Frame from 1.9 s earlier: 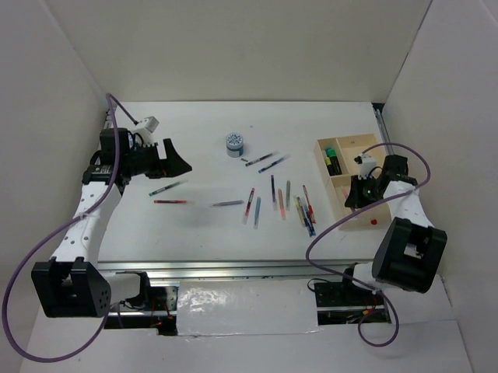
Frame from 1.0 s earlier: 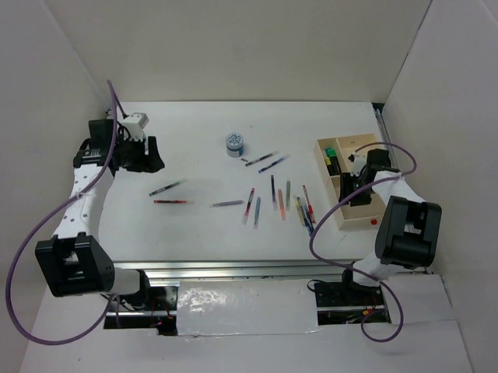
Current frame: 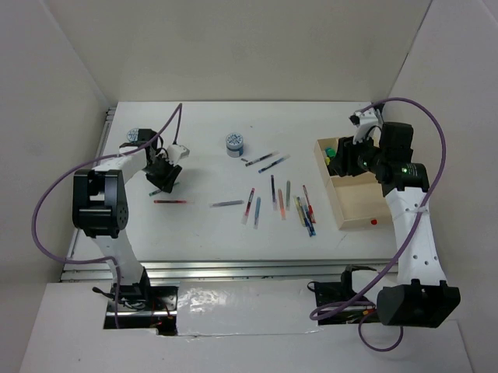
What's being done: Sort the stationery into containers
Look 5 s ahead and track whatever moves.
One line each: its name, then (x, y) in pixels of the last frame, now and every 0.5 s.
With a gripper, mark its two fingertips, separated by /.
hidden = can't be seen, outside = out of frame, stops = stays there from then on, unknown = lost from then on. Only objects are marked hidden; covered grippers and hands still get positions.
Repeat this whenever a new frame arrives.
green pen: (168, 187) (169, 177) (186, 146) (212, 145) (215, 140) (215, 139) (217, 142) (228, 142) (296, 134) (364, 174) (360, 192)
robot's left gripper: (163, 185)/(171, 191) (167, 182)/(169, 184) (185, 134)/(187, 134) (214, 143)/(214, 143) (218, 138)/(217, 138) (213, 137)/(212, 137) (219, 141)/(218, 141) (220, 141)/(220, 141) (184, 123)/(192, 116) (157, 150)/(178, 151) (151, 158)/(174, 160)
robot's right gripper: (330, 163)/(341, 159) (325, 166)/(335, 162) (288, 155)/(296, 150) (226, 156)/(232, 151) (217, 158)/(222, 155) (235, 146)/(241, 144) (220, 158)/(225, 155) (217, 159)/(218, 158) (266, 152)/(266, 152) (372, 189)/(373, 189) (359, 206)/(359, 206)

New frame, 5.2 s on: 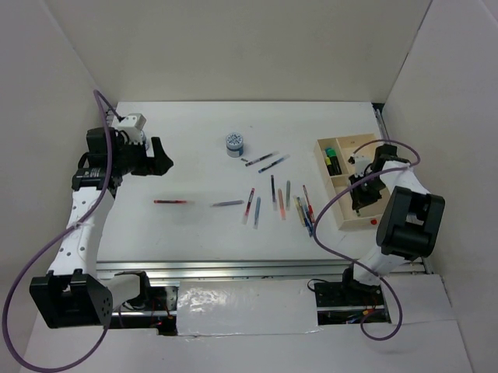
green pen: (354, 199) (345, 202) (341, 203) stops
red pen: (174, 202) (174, 202) (174, 202) (174, 202) (176, 202) (186, 185) (200, 158) (207, 146) (206, 147) (246, 143) (333, 154)
robot's left gripper: (148, 160)/(172, 162) (148, 166)/(167, 176) (159, 192)/(165, 205) (168, 198)/(170, 207) (172, 199)/(172, 202) (186, 161)/(187, 163) (206, 152)/(206, 152) (207, 149)/(207, 149) (209, 153)/(208, 153) (210, 155)/(210, 154) (181, 147)/(201, 151)
robot's right gripper: (354, 208)/(355, 208) (344, 208)/(350, 207) (348, 177)/(354, 176) (328, 161)/(342, 157) (316, 159)/(328, 154) (292, 160)/(302, 153) (231, 150)/(237, 145) (211, 149)/(216, 146) (202, 143)/(204, 141) (212, 136)/(212, 136) (349, 145)/(349, 145)

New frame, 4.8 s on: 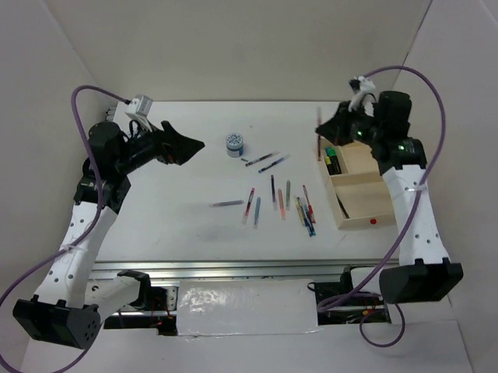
red pen: (318, 134) (361, 192) (352, 199) stops
black pen: (261, 159) (261, 159) (261, 159) (261, 159) (261, 159) (261, 159) (260, 157) (259, 159) (253, 144) (245, 119) (248, 125)
robot's left gripper: (186, 138)/(203, 142) (181, 158)/(202, 163) (186, 160)/(207, 167) (198, 156)/(217, 165) (247, 151)/(252, 156) (255, 157)/(258, 160) (254, 159)/(256, 161) (252, 162)/(253, 163) (244, 170)/(246, 172) (241, 133)/(242, 133) (243, 137)/(243, 137)
robot's right gripper: (317, 129)/(317, 129) (360, 187)/(360, 187) (351, 197)/(351, 197) (338, 198)/(346, 197) (350, 168)/(359, 167) (344, 164)/(353, 163) (341, 165)/(350, 165) (335, 166)/(343, 165) (325, 160)/(338, 159) (287, 143)/(295, 142) (253, 136)/(259, 137)

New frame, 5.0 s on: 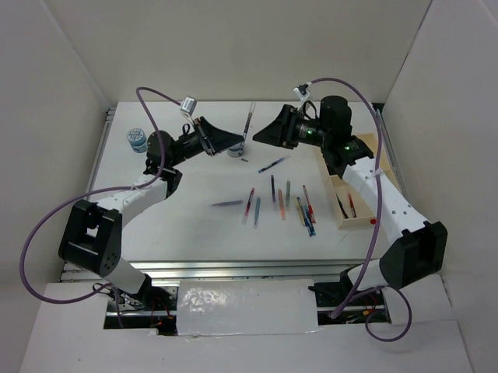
black pen: (248, 125) (247, 124) (285, 139) (325, 154) (361, 170) (369, 196) (362, 200) (358, 201) stops
blue pen: (274, 163) (274, 163) (274, 163) (274, 163) (274, 163) (274, 163) (274, 163) (274, 163) (274, 163) (273, 164) (254, 140)
robot's left gripper: (243, 137)/(243, 137) (243, 136)/(243, 136) (244, 138)/(244, 137) (240, 142)/(245, 135) (233, 148)/(252, 155) (231, 149)/(252, 160) (235, 152)/(256, 163) (261, 149)/(274, 158) (266, 162)/(275, 171) (265, 168)/(268, 171) (260, 168)/(261, 169)
robot's right gripper: (254, 136)/(260, 138) (248, 130)/(252, 131) (242, 128)/(245, 129) (272, 123)/(272, 123) (359, 174)/(360, 174) (366, 195)/(367, 195) (361, 199)/(367, 199) (362, 181)/(371, 180) (352, 154)/(365, 152) (345, 156)/(359, 153) (328, 151)/(341, 148)

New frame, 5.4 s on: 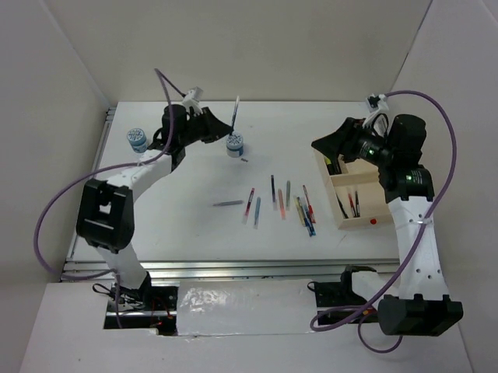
blue pen: (234, 117) (249, 128) (256, 135) (263, 136) (310, 133) (356, 169) (389, 194) (390, 194) (389, 193) (387, 197) (387, 200)
robot's left gripper: (233, 130)/(234, 130) (249, 148)/(249, 148) (252, 149)/(252, 149) (254, 151)/(254, 151) (227, 146)/(238, 142) (216, 155)/(233, 158) (213, 157)/(231, 161) (209, 157)/(228, 162) (209, 159)/(228, 163) (209, 160)/(229, 164) (212, 172)/(225, 183)
robot's right gripper: (313, 142)/(323, 142) (266, 139)/(274, 139) (255, 137)/(261, 138) (254, 135)/(254, 135) (319, 130)/(319, 130) (381, 192)/(381, 192) (388, 197)/(388, 197) (390, 195)/(390, 195) (391, 185)/(391, 185) (386, 196)/(389, 195) (383, 187)/(390, 185)

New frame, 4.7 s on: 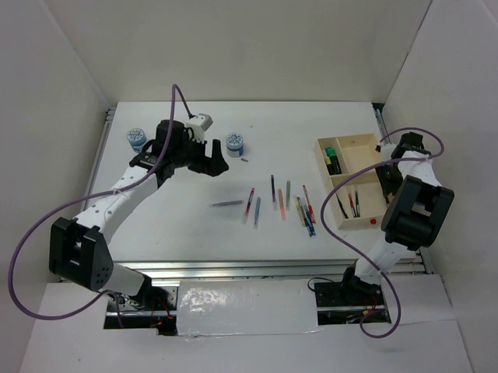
pale purple highlighter: (226, 204) (226, 204) (226, 202) (228, 197) (241, 181) (243, 205) (249, 215) (249, 216) (250, 217) hidden (368, 193)
robot's left gripper: (209, 160)/(228, 167) (216, 183)/(224, 196) (215, 198)/(218, 207) (216, 201)/(217, 203) (232, 191)/(233, 192) (234, 217)/(235, 215) (238, 223)/(239, 221) (239, 224)/(239, 222) (237, 230)/(241, 218) (202, 167)/(216, 172) (181, 154)/(199, 161)
robot's right gripper: (384, 196)/(392, 194) (378, 162)/(386, 160) (341, 158)/(348, 155) (316, 172)/(325, 163) (282, 192)/(285, 178) (252, 216)/(249, 204) (246, 217)/(242, 207) (248, 217)/(246, 213) (252, 214)/(251, 213) (327, 180)/(328, 178) (368, 193)/(369, 193)

